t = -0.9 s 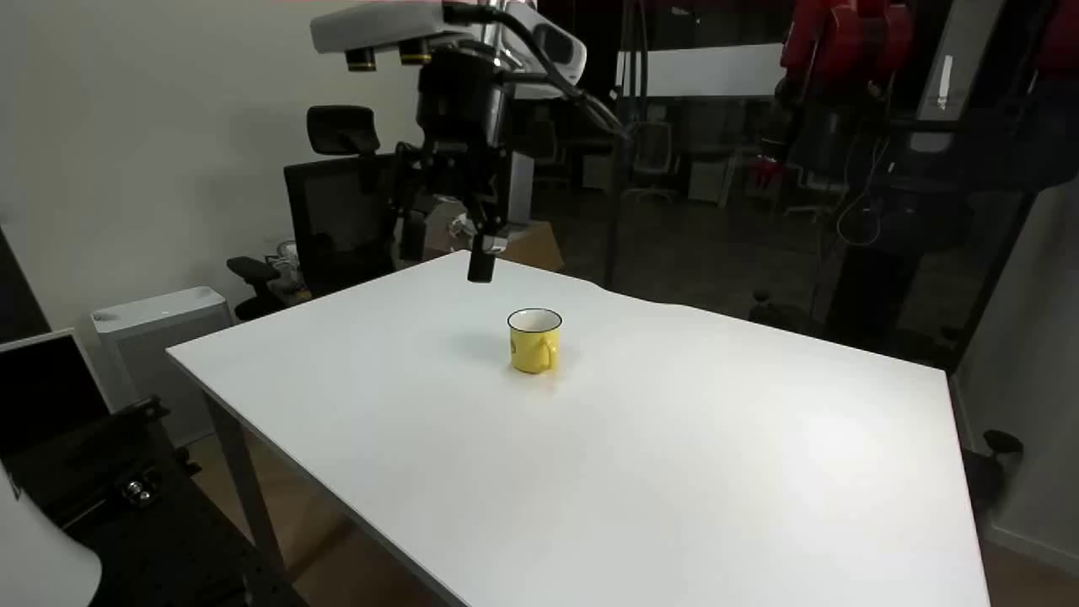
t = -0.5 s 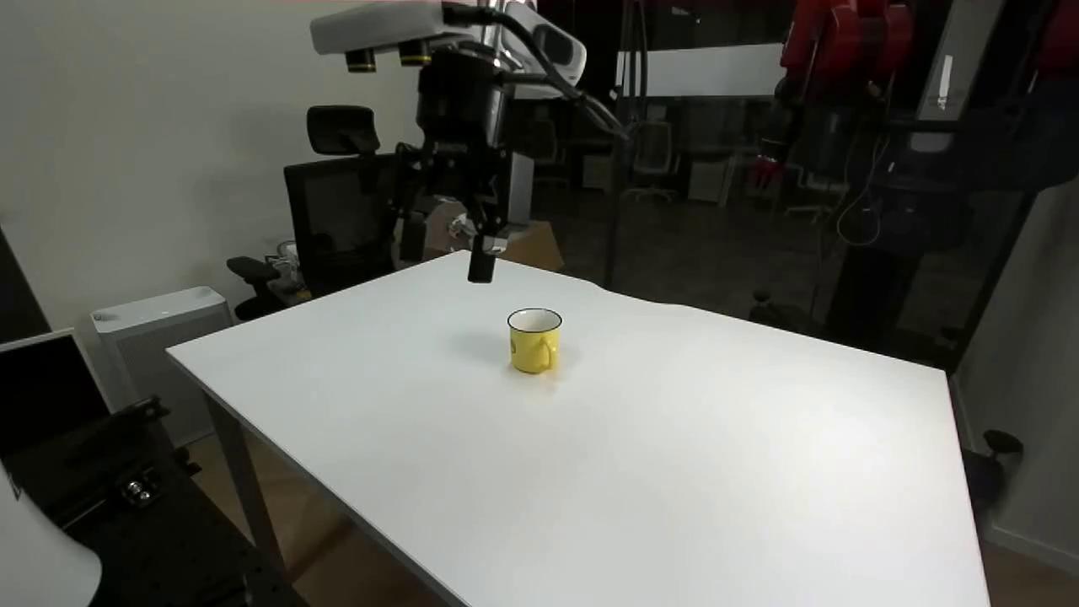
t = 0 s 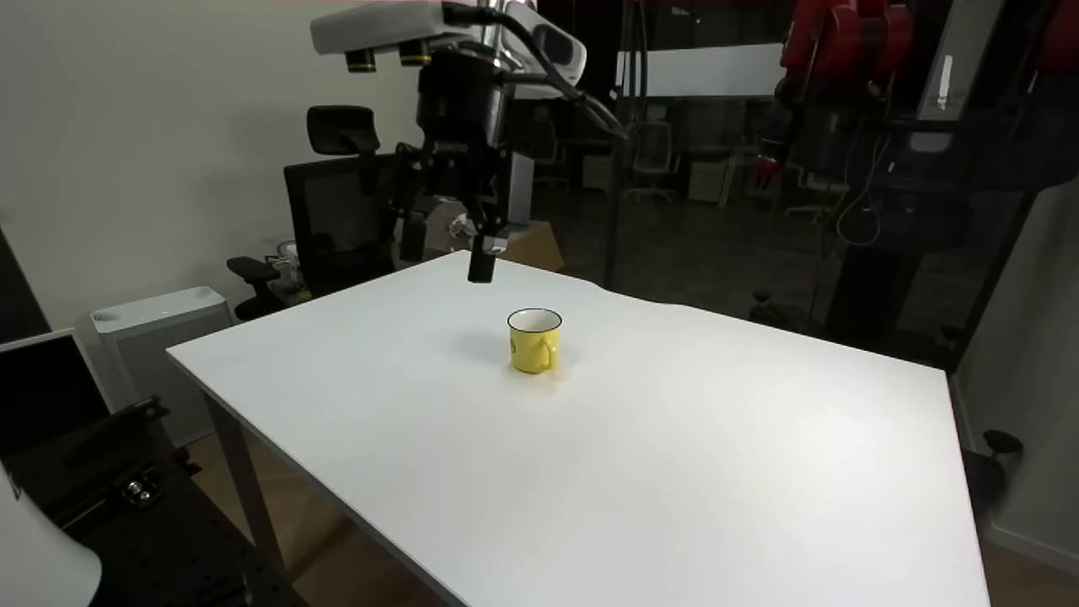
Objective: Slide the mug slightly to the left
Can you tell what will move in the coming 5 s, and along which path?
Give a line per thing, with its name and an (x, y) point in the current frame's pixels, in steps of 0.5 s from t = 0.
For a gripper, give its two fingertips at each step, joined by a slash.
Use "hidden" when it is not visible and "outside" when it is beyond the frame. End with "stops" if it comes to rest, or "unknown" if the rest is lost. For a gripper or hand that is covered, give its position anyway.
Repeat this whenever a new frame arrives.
gripper: (481, 281)/(416, 263) (481, 281)/(416, 263) (556, 254)/(491, 247) (586, 243)/(524, 243) (567, 247)/(513, 246) (567, 262)/(515, 261) (546, 276)/(498, 278) (525, 305)/(478, 307) (529, 312)/(483, 314) (528, 325)/(495, 326) (519, 329)/(510, 329)

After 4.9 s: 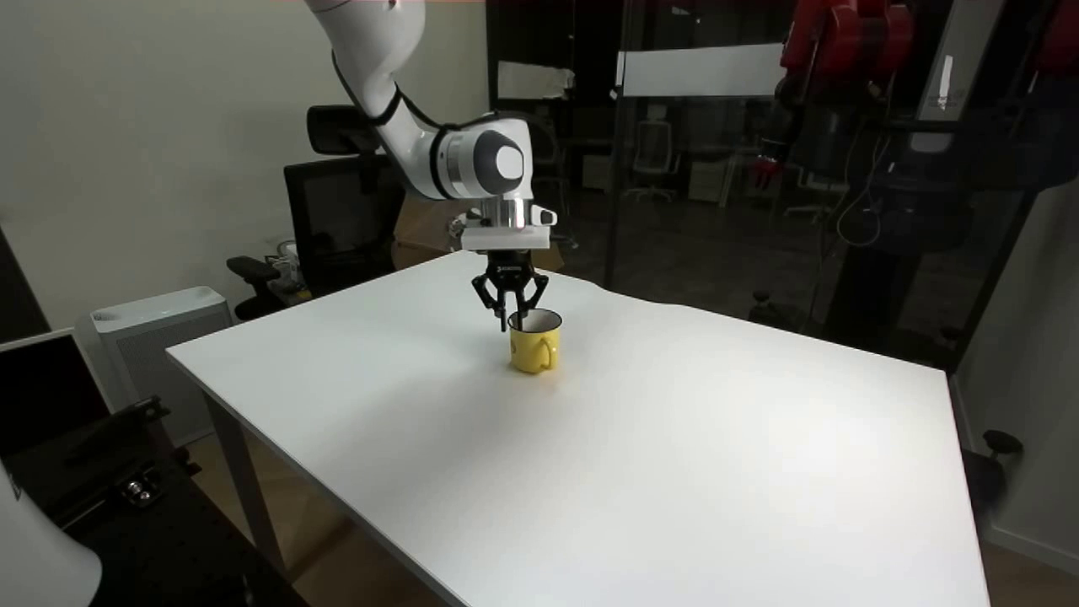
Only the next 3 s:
yellow mug: (534, 341) (536, 335) (518, 326) (495, 316) (487, 313) stops
gripper: (521, 329)/(506, 329) (518, 324)/(513, 324) (500, 316)/(495, 316) (475, 307)/(471, 308) (465, 303)/(461, 304) (478, 296)/(455, 302) (495, 264)/(452, 275)

